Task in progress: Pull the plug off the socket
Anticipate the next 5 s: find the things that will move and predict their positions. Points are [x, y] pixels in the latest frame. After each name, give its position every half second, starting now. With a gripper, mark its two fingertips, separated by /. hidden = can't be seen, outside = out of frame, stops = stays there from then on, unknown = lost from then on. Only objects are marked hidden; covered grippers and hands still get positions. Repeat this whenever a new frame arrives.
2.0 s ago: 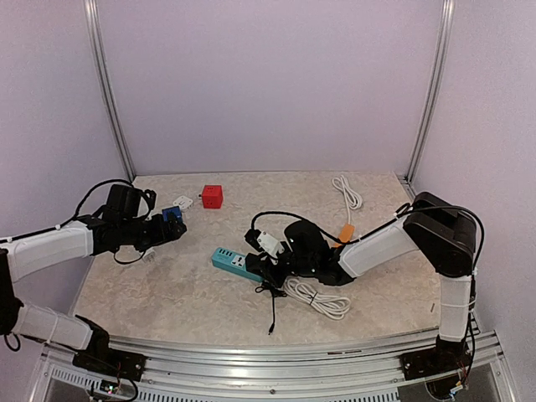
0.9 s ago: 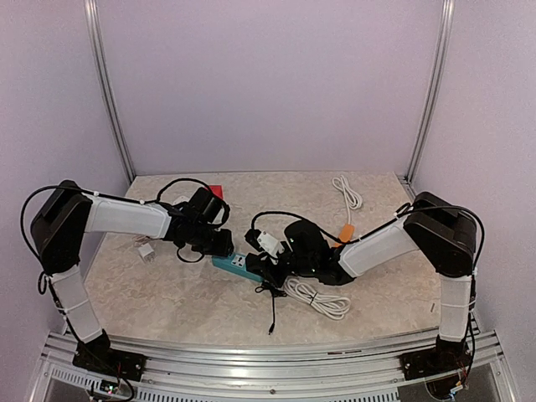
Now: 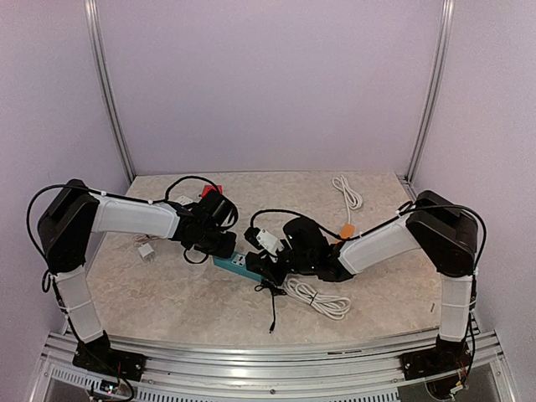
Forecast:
black plug adapter: [254, 263] [252, 255] [256, 249] [264, 231] [265, 218] [264, 219] [261, 223] [257, 225] [229, 229] [185, 240] [173, 260]
robot's left gripper: [223, 249]/[231, 251] [224, 247]/[234, 250] [215, 231]/[237, 236] [200, 219]/[225, 229] [220, 224]/[244, 245] [243, 224]/[263, 245] [247, 222]/[265, 240] [250, 224]/[262, 236] [223, 222]/[236, 230] [172, 244]/[184, 244] [169, 266]/[181, 264]
robot's right gripper: [250, 268]/[254, 262] [247, 259]/[251, 252] [253, 255]/[257, 249] [260, 233]/[264, 228] [259, 223]/[263, 219] [258, 223]/[261, 221] [253, 229]/[257, 226] [252, 229]/[257, 226] [256, 224]/[266, 216] [266, 218]/[278, 209] [273, 223]/[287, 213]

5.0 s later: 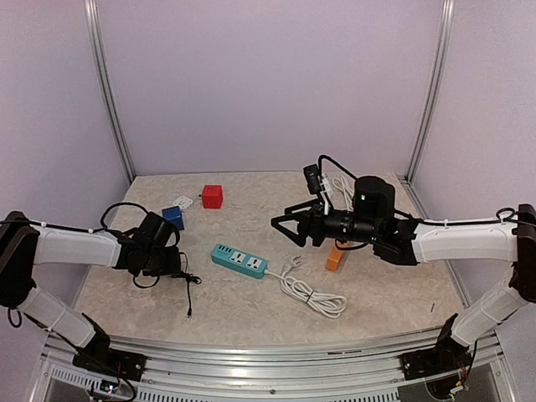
teal power strip: [240, 261] [240, 261] [240, 261] [240, 260] [241, 258] [266, 233] [288, 217] [303, 218] [306, 210] [298, 203] [298, 203]
orange power strip: [339, 247] [339, 247] [339, 247] [339, 247] [339, 247] [339, 247] [339, 247] [348, 249] [357, 249] stops
robot's left gripper: [167, 265]/[179, 263] [170, 265]/[194, 262] [173, 234]/[206, 230] [163, 230]/[195, 225] [162, 230]/[195, 226] [160, 231]/[193, 226] [158, 232]/[192, 227] [158, 232]/[192, 227] [157, 230]/[190, 225] [159, 231]/[192, 227] [162, 226]/[196, 222]
robot's right gripper: [273, 222]/[286, 212] [277, 240]/[291, 227] [258, 255]/[272, 240] [242, 270]/[255, 255] [243, 271]/[256, 258] [260, 240]/[272, 235] [287, 224]/[300, 221] [309, 227]/[322, 223] [304, 216]/[317, 213] [297, 207]/[309, 205] [294, 193]/[314, 190]

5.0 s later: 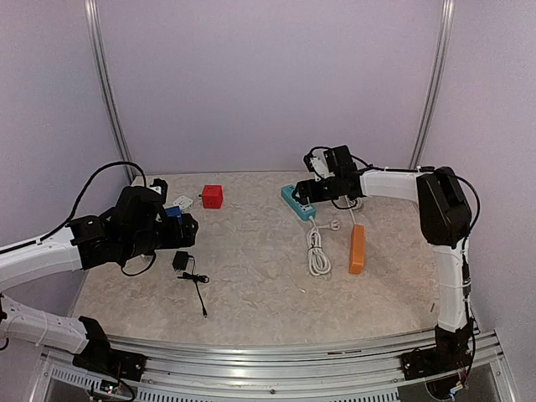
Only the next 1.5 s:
robot's left gripper: [163, 228]/[196, 225] [171, 214]/[201, 208] [206, 242]/[237, 245] [209, 258]/[239, 261]
robot's right gripper: [294, 196]/[314, 193] [304, 201]/[326, 193] [303, 261]/[322, 244] [303, 277]/[322, 259]

